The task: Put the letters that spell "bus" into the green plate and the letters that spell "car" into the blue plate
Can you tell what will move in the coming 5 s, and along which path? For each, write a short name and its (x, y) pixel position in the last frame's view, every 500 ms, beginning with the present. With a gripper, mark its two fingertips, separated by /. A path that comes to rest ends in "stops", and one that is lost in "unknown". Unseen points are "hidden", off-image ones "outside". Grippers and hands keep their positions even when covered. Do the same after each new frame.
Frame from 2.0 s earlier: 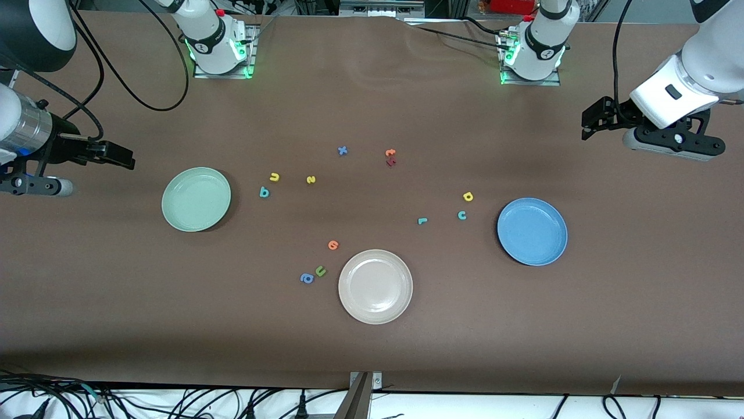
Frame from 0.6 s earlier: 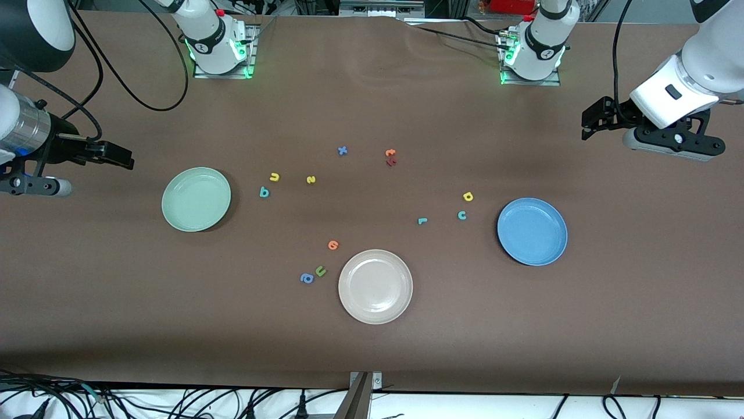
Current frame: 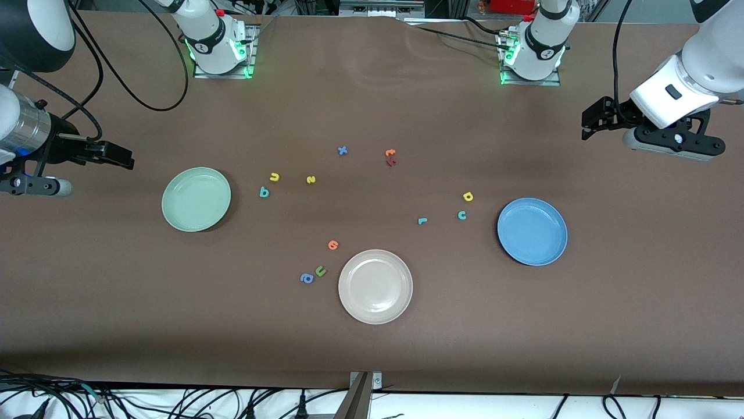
robot's left gripper: (585, 135)/(630, 144) (585, 135)/(630, 144) (585, 135)/(630, 144) (585, 135)/(630, 144) (585, 135)/(630, 144) (585, 135)/(630, 144) (585, 135)/(631, 144) (575, 134)/(620, 144) (560, 133)/(604, 145) (533, 155)/(572, 167) (472, 199)/(504, 214)
robot's right gripper: (88, 161)/(131, 165) (88, 161)/(131, 165) (88, 161)/(131, 165) (88, 161)/(131, 165) (88, 161)/(131, 165) (88, 161)/(131, 165) (88, 161)/(131, 165) (93, 161)/(136, 164) (148, 160)/(190, 166) (210, 174)/(246, 185) (237, 176)/(269, 186)

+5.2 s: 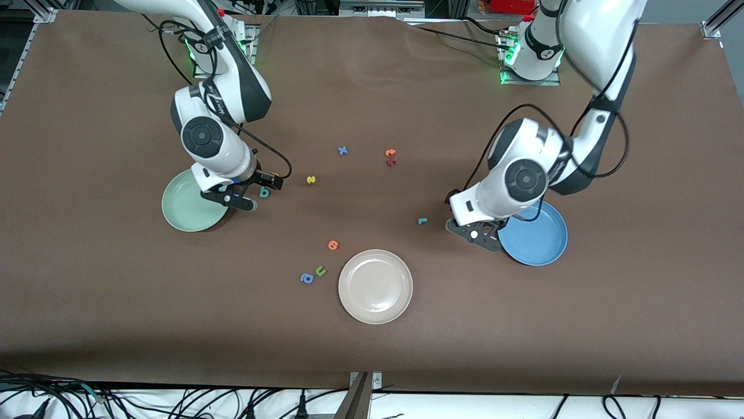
yellow letter u: hidden hidden (274, 177) hidden hidden hidden hidden hidden hidden hidden (189, 196)
robot's left gripper: (454, 207)/(483, 221) (453, 212)/(477, 223) (454, 209)/(476, 219) (457, 210)/(471, 217) (463, 215)/(465, 215) (462, 216)/(469, 219) (455, 217)/(478, 229) (459, 224)/(468, 229) (463, 229)/(471, 233) (504, 238)/(512, 243) (494, 225)/(518, 238)
robot's right gripper: (244, 177)/(274, 186) (250, 175)/(275, 182) (257, 172)/(278, 178) (265, 175)/(284, 181) (271, 178)/(279, 180) (270, 178)/(278, 181) (216, 180)/(225, 182) (188, 195)/(196, 195) (177, 197)/(197, 198) (193, 189)/(219, 194) (243, 188)/(268, 195)

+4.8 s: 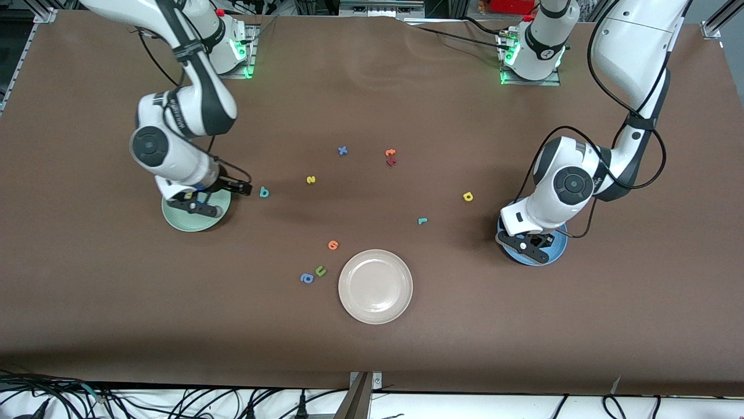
teal letter b: (264, 192) hidden hidden hidden hidden hidden hidden hidden hidden hidden (206, 187)
yellow letter a: (467, 197) hidden hidden hidden hidden hidden hidden hidden (518, 214) stops
robot's left gripper: (507, 234)/(523, 242) (468, 211)/(497, 223) (458, 190)/(484, 199) (461, 191)/(481, 199) (463, 194)/(475, 199) (468, 198)/(477, 201) (510, 209)/(520, 213) (511, 210)/(533, 220) (458, 207)/(489, 218) (420, 215)/(447, 226) (410, 216)/(434, 227)
robot's right gripper: (221, 186)/(247, 192) (253, 191)/(277, 198) (256, 189)/(274, 194) (260, 191)/(269, 194) (260, 192)/(268, 194) (227, 184)/(236, 186) (195, 183)/(203, 185) (193, 184)/(212, 187) (235, 171)/(264, 180) (293, 170)/(318, 182) (303, 175)/(324, 186)

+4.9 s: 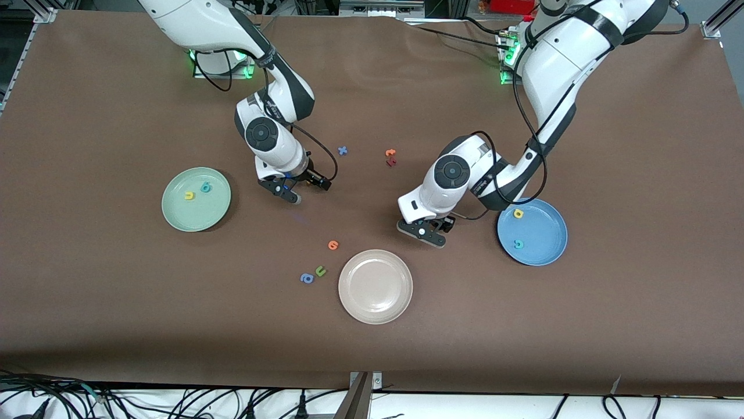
robot's left gripper: (410, 217)/(435, 228) (413, 214)/(434, 223) (419, 218)/(427, 221) (432, 224)/(438, 226) (424, 225)/(442, 232) (416, 224)/(434, 233) (418, 230)/(433, 238) (426, 238)/(431, 241) (464, 251)/(470, 254) (524, 233)/(533, 237) (511, 222)/(543, 235)
robot's right gripper: (303, 174)/(325, 186) (306, 176)/(321, 185) (310, 178)/(317, 182) (302, 179)/(309, 183) (231, 175)/(240, 178) (180, 176)/(189, 177) (175, 179)/(196, 182) (140, 175)/(173, 178) (104, 160)/(142, 162) (85, 157)/(125, 160) (82, 157)/(121, 160)

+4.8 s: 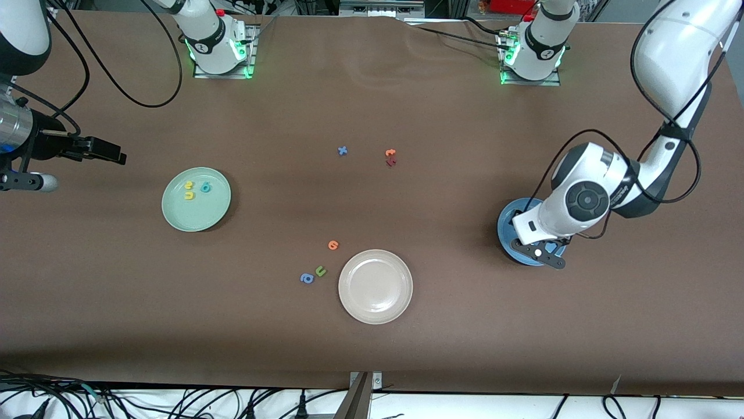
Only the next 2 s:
robot's left gripper: (519, 227)/(544, 238) (538, 204)/(578, 215) (606, 164)/(654, 168) (588, 160)/(635, 166) (595, 166)/(641, 171)

